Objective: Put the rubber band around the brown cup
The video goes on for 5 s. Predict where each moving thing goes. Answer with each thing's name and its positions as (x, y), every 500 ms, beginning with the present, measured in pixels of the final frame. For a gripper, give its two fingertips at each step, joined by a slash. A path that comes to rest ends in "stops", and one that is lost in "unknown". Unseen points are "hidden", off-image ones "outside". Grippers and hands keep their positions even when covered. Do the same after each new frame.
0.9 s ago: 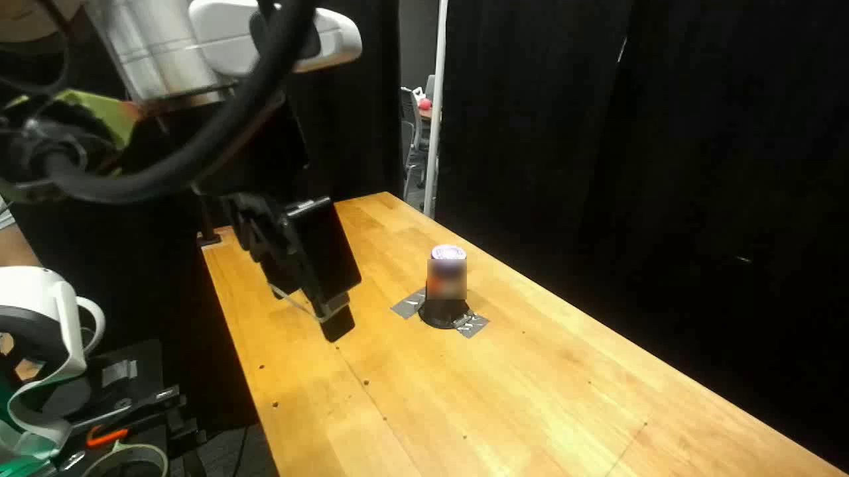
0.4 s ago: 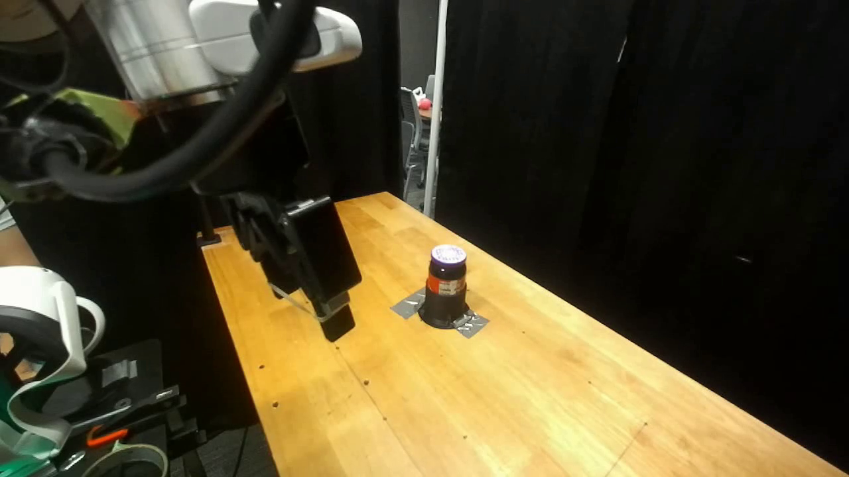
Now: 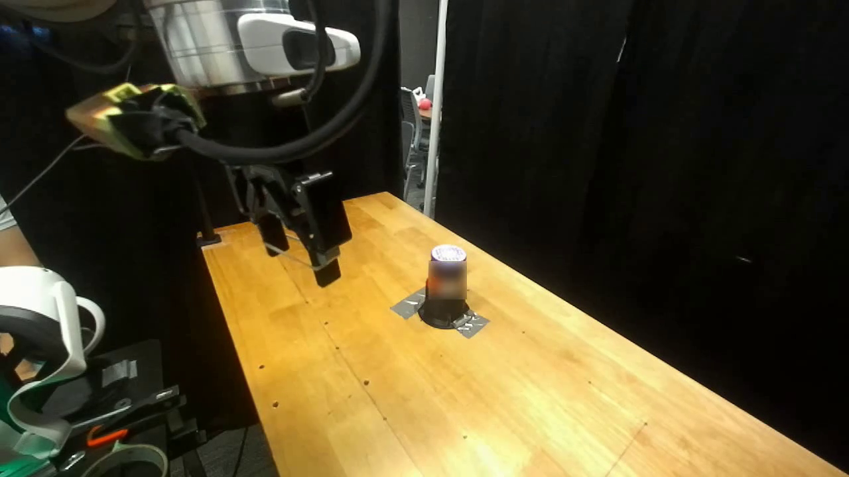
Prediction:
rubber band: (301, 253) (336, 211) (386, 210) (428, 224) (450, 242) (455, 252) (449, 256) (442, 260) (434, 269) (436, 277) (442, 277)
gripper: (331, 281)/(283, 254) (354, 230)/(317, 205) (401, 224)/(368, 203) (451, 241)/(415, 225) (472, 257)/(437, 240) (476, 267)/(442, 251) (475, 274)/(440, 257) (468, 278)/(433, 258) (448, 291)/(413, 265) (431, 295)/(414, 283) (434, 282)/(430, 280)

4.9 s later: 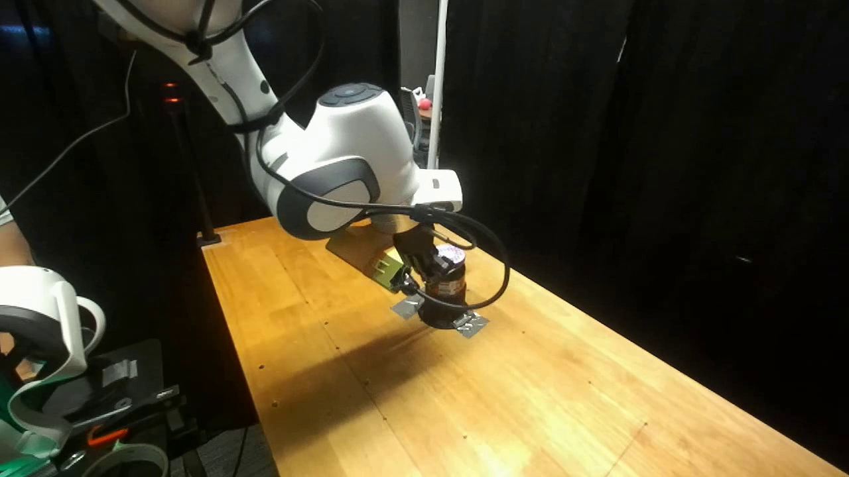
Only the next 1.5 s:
gripper: (432, 284)/(428, 282) (433, 278)/(428, 275) (419, 262)/(415, 259) (411, 262)/(406, 259)

